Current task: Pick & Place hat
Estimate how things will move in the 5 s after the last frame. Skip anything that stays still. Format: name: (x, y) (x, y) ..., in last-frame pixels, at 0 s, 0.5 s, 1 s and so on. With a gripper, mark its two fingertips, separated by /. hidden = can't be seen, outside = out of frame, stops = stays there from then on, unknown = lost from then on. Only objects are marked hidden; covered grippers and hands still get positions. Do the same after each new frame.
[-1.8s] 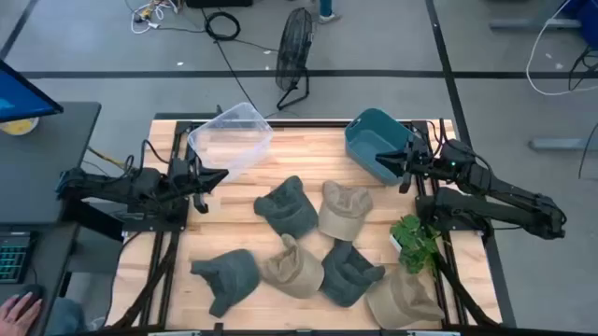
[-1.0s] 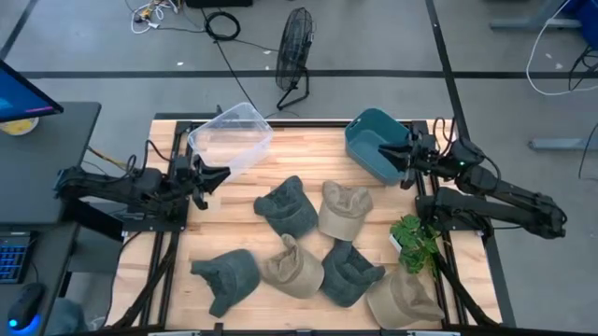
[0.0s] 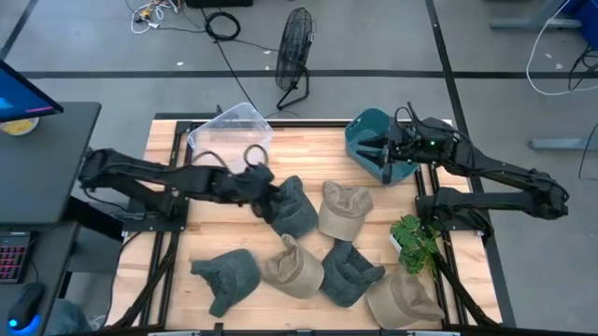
dark gray cap: (288, 208) (288, 208) (288, 206) (264, 178) (241, 150) (231, 133) (230, 138) stops
robot's left gripper: (282, 191)/(287, 198) (286, 205)/(294, 212) (289, 209)/(292, 212) (288, 184)/(288, 184) (236, 129)/(236, 129) (236, 123)/(236, 123) (234, 135)/(236, 135) (240, 134)/(248, 134) (251, 158)/(258, 162) (227, 240)/(237, 240) (215, 289)/(225, 290)
robot's right gripper: (356, 152)/(357, 143) (356, 163)/(356, 154) stops

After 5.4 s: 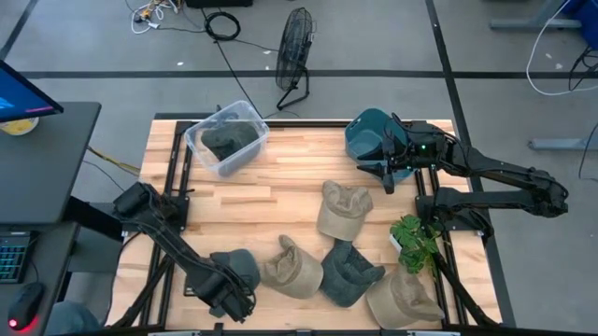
dark gray cap: (228, 279) (234, 284) (237, 286) (237, 287) (236, 287) (236, 281) (244, 236) (248, 187) (231, 126) (227, 136) (228, 143)
robot's left gripper: (216, 289)/(226, 289) (228, 292)/(238, 292) (239, 291)/(249, 290) (237, 277)/(242, 284) (225, 286)/(224, 299) (230, 279)/(230, 293) (221, 271)/(221, 272) (237, 178)/(238, 178) (219, 109)/(219, 109) (222, 122)/(221, 122) (234, 140)/(234, 143)

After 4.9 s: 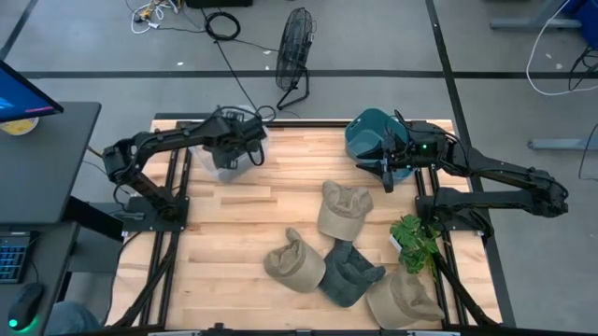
dark gray cap: (349, 274) (349, 274) (349, 274) (349, 274) (349, 274) (348, 275) (347, 276) (341, 263) (329, 235) (330, 222) (329, 221)
robot's left gripper: (234, 138)/(233, 140) (231, 133)/(231, 143) (260, 134)/(266, 144) (270, 170)/(275, 182) (269, 174)/(275, 186) (269, 175)/(275, 186) (269, 175)/(275, 186) (270, 182)/(275, 193) (304, 205)/(303, 218) (315, 213)/(315, 226) (317, 210)/(317, 223)
robot's right gripper: (356, 165)/(357, 157) (356, 165)/(357, 157) (356, 168)/(356, 160) (357, 199)/(355, 190) (358, 254)/(355, 246) (356, 276)/(355, 268) (351, 278)/(351, 274) (357, 273)/(357, 273) (337, 226)/(337, 226) (323, 209)/(323, 209) (326, 210)/(326, 210)

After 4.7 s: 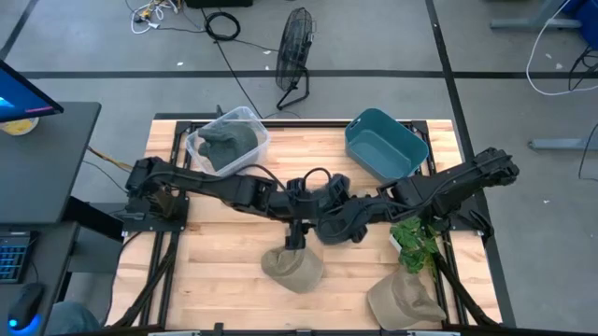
dark gray cap: (331, 217) (328, 223) (325, 226) (314, 224) (294, 209) (267, 175) (239, 140) (233, 141) (230, 142) stops
robot's left gripper: (316, 212)/(316, 225) (318, 205)/(319, 218) (318, 209)/(320, 222) (317, 212)/(318, 222) (313, 217)/(313, 217) (288, 178)/(289, 179) (246, 128)/(246, 128) (233, 122)/(233, 122) (239, 139)/(240, 138) (242, 131)/(251, 130) (252, 128)/(263, 130)
robot's right gripper: (323, 209)/(323, 209) (324, 216)/(324, 216) (320, 214)/(320, 214) (315, 213)/(315, 213) (317, 216)/(316, 212) (333, 186)/(335, 173) (358, 160)/(361, 149) (361, 158)/(364, 147) (361, 156)/(365, 146) (360, 160)/(363, 149) (358, 175)/(360, 164)

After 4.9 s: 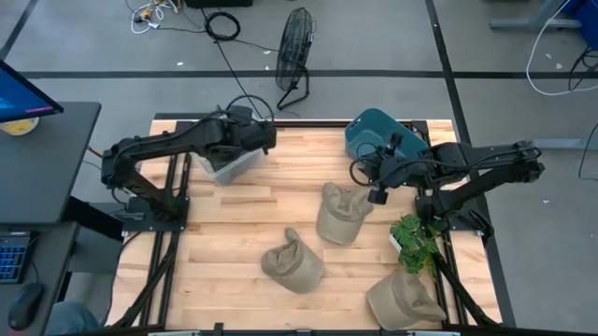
tan cap: (343, 213) (343, 213) (342, 213) (341, 213) (338, 209) (335, 189) (363, 161) (392, 133) (382, 137) (372, 141) (374, 135)
robot's left gripper: (246, 124)/(257, 126) (266, 157)/(277, 164) (269, 170)/(279, 176) stops
robot's right gripper: (359, 169)/(361, 158) (346, 208)/(346, 196) (338, 219)/(340, 203) (337, 218)/(338, 211) (334, 216)/(334, 215) (327, 187)/(327, 187) (357, 129)/(357, 129) (381, 128)/(381, 127) (366, 138)/(367, 138) (368, 132)/(369, 132) (379, 120)/(379, 120)

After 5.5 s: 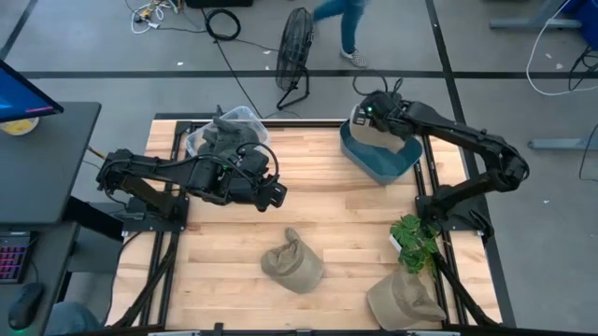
tan cap: (376, 129) (371, 143) (369, 146) stops
tan cap: (293, 263) (293, 263) (293, 263) (293, 263) (293, 263) (293, 263) (293, 263) (293, 262) (304, 246) (318, 226) (320, 234)
robot's left gripper: (269, 169)/(279, 176) (271, 169)/(280, 176) (271, 169)/(280, 176) (272, 178)/(281, 185) (271, 209)/(279, 218) (274, 251)/(280, 261) (277, 256)/(284, 272) (280, 261)/(283, 267) (298, 249)/(298, 249) (312, 222)/(312, 222) (312, 223)/(312, 223)
robot's right gripper: (375, 118)/(375, 118) (369, 133)/(370, 133) (362, 133)/(366, 135) (343, 136)/(350, 132) (334, 168)/(337, 160) (332, 187)/(333, 176) (332, 195)/(333, 177) (333, 195)/(334, 177) (338, 216)/(331, 197) (329, 231)/(320, 213) (330, 224)/(321, 207)

